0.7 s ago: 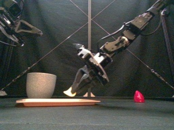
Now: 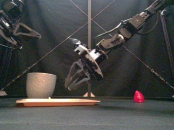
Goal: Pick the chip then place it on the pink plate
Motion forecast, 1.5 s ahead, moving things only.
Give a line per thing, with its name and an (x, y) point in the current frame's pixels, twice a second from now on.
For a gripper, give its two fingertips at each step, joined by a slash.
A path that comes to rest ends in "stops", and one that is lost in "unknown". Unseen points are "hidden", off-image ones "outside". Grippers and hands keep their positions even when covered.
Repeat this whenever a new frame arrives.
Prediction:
left gripper: (41, 37)/(39, 38) (39, 40)/(38, 41) (40, 41)/(39, 42) (40, 41)/(39, 42)
right gripper: (66, 87)/(69, 90) (96, 47)/(96, 52) (122, 24)/(121, 29) (141, 23)/(142, 26)

